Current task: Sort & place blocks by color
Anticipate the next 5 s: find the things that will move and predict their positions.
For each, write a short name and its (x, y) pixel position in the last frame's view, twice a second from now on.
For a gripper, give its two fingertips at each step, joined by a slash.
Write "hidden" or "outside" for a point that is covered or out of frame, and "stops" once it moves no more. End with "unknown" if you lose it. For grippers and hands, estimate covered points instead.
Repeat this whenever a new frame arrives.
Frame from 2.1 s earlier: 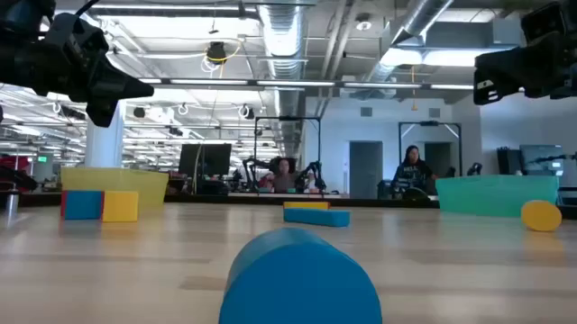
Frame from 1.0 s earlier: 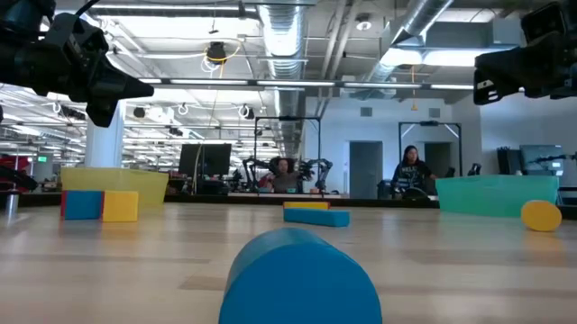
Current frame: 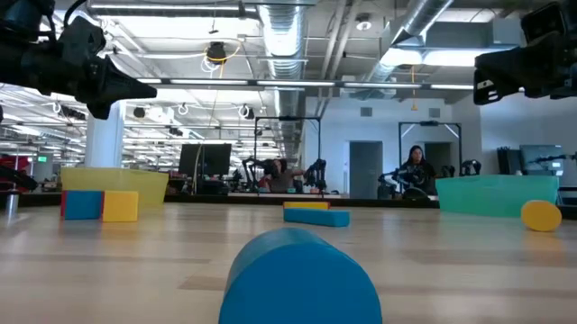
robot's left gripper: (156, 95)/(156, 95) (156, 94)/(156, 94) (154, 102)/(154, 102) (155, 70)/(155, 70) (163, 70)/(163, 69) (170, 85)/(171, 76) (168, 64)/(171, 54) (167, 67)/(170, 57) (168, 77)/(172, 67) (173, 86)/(177, 77) (176, 89)/(181, 80)
robot's right gripper: (482, 62)/(476, 65) (482, 62)/(476, 65) (482, 46)/(476, 49) (446, 52)/(445, 57) (427, 47)/(426, 53) (369, 63)/(372, 68) (324, 124)/(328, 129) (318, 177)/(314, 175) (318, 199)/(312, 195) (320, 197)/(315, 195) (319, 206)/(313, 203)

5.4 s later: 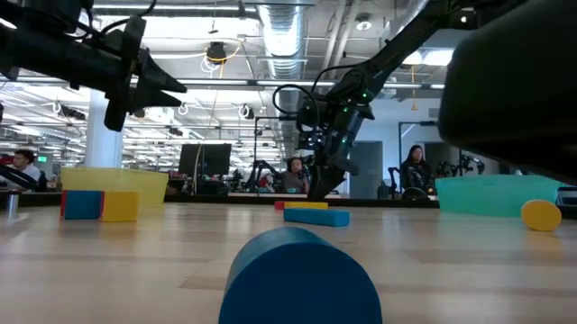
long red block: (294, 206) (318, 206) (360, 208) (364, 209) (364, 209) (360, 207) (332, 158) (294, 120) (265, 128) (254, 127) (236, 123)
long yellow block: (307, 206) (311, 207) (318, 208) stops
robot's left gripper: (182, 103)/(187, 92) (185, 116)/(189, 104) (181, 111)/(184, 98) (170, 130)/(176, 118) (165, 139)/(171, 129) (150, 159)/(160, 148) (149, 156)/(164, 140) (180, 125)/(191, 103) (223, 114)/(237, 91) (231, 131)/(242, 113) (237, 120)/(238, 118)
robot's right gripper: (322, 212)/(317, 210) (334, 205)/(334, 205) (354, 182)/(354, 182) (358, 183)/(358, 185) (369, 213)/(367, 214) (363, 218)/(364, 217) (327, 149)/(332, 148) (288, 123)/(294, 125) (260, 140)/(265, 137) (246, 131)/(251, 127) (248, 132)/(253, 128)

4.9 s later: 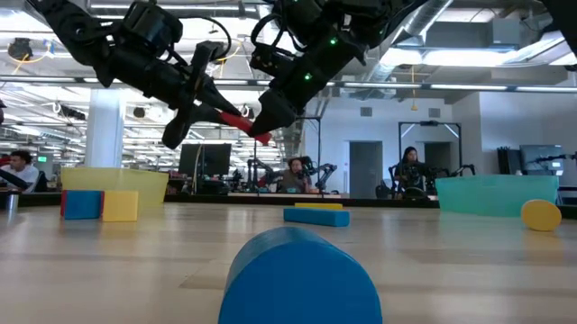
long red block: (245, 126) (197, 112) (147, 119) (114, 147) (111, 161) (109, 174) (108, 180) (108, 180) (108, 180) (108, 180) hidden
yellow cube: (120, 206) (120, 206) (120, 206) (120, 206) (120, 206) (120, 206) (120, 206) (120, 206) (120, 206) (120, 206) (149, 206)
robot's left gripper: (237, 120)/(238, 117) (208, 123)/(210, 121) (132, 99)/(134, 99) (107, 144)/(111, 144) (104, 155)/(117, 158) (142, 110)/(157, 106) (158, 92)/(168, 86) (158, 105)/(165, 100) (87, 121)/(94, 118) (64, 108)/(68, 106) (59, 102)/(62, 101)
robot's right gripper: (249, 133)/(253, 129) (270, 116)/(279, 117) (286, 119)/(296, 127) (278, 103)/(286, 115) (292, 98)/(299, 111) (285, 82)/(294, 100) (286, 65)/(298, 84) (280, 101)/(294, 120) (153, 121)/(177, 136) (61, 158)/(103, 164) (73, 202)/(113, 205)

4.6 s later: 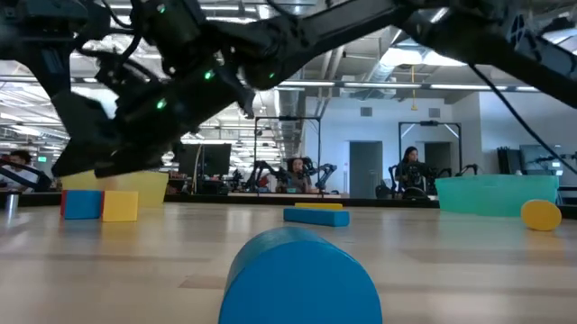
short red block: (83, 203) (95, 201) (125, 158) (193, 158) (226, 98) (223, 69) (220, 44) (210, 52) (160, 108) (109, 128) (105, 145)
yellow cube: (120, 206) (156, 206) (170, 206) stops
robot's left gripper: (62, 104)/(66, 102) (60, 102)/(63, 101) (53, 98)/(58, 96) (97, 75)/(104, 68) (130, 55)/(138, 33) (175, 52)/(184, 24) (212, 57)/(219, 30) (233, 50)/(235, 36) (178, 123)/(184, 120) (103, 137)/(112, 139) (101, 161)/(111, 163)
robot's right gripper: (56, 167)/(100, 171) (77, 203)/(111, 206) (112, 158)/(126, 161) (195, 171)/(204, 170) (222, 101)/(228, 105) (218, 60)/(223, 60) (219, 44)/(224, 44) (219, 45)/(225, 45) (225, 58)/(240, 69) (222, 87)/(236, 95) (221, 86)/(235, 94)

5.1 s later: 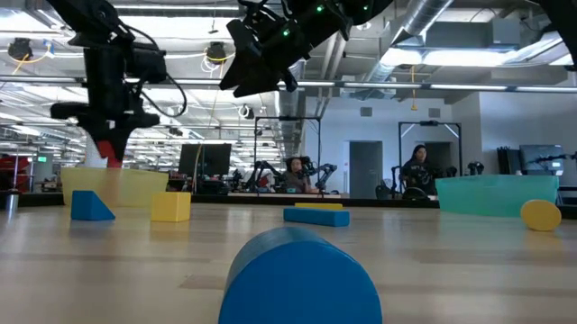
long red block: (112, 180) (108, 180) (109, 188) (110, 201) stops
short red block: (106, 148) (108, 146) (113, 149) (129, 148) (122, 168) (114, 195) stops
robot's left gripper: (109, 156)/(119, 157) (108, 153)/(118, 155) (123, 159)/(134, 159) (129, 158)/(139, 157) (115, 164)/(135, 166) (132, 140)/(149, 138) (147, 93)/(155, 82) (110, 87)/(111, 70) outside outside outside
robot's right gripper: (221, 86)/(235, 94) (227, 88)/(239, 97) (239, 94)/(249, 101) (239, 95)/(248, 101) (234, 104)/(243, 113) (205, 78)/(219, 96) (181, 37)/(204, 62) outside/(181, 20) (195, 6)/(224, 40) (200, 18)/(228, 51) (82, 34)/(129, 89)

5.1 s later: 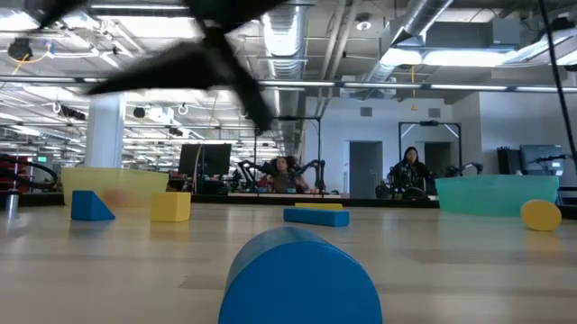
long red block: hidden hidden hidden hidden hidden hidden hidden hidden (2, 167) (124, 137) (138, 141)
robot's left gripper: outside outside outside outside outside outside outside outside outside (126, 139)/(133, 137) (135, 142)/(143, 142)
robot's right gripper: (30, 30)/(84, 88) outside outside outside (46, 73)/(90, 104) outside/(214, 4) outside/(237, 11) outside/(281, 20) (304, 3)/(319, 10) (300, 74)/(307, 75) (318, 97)/(321, 100)

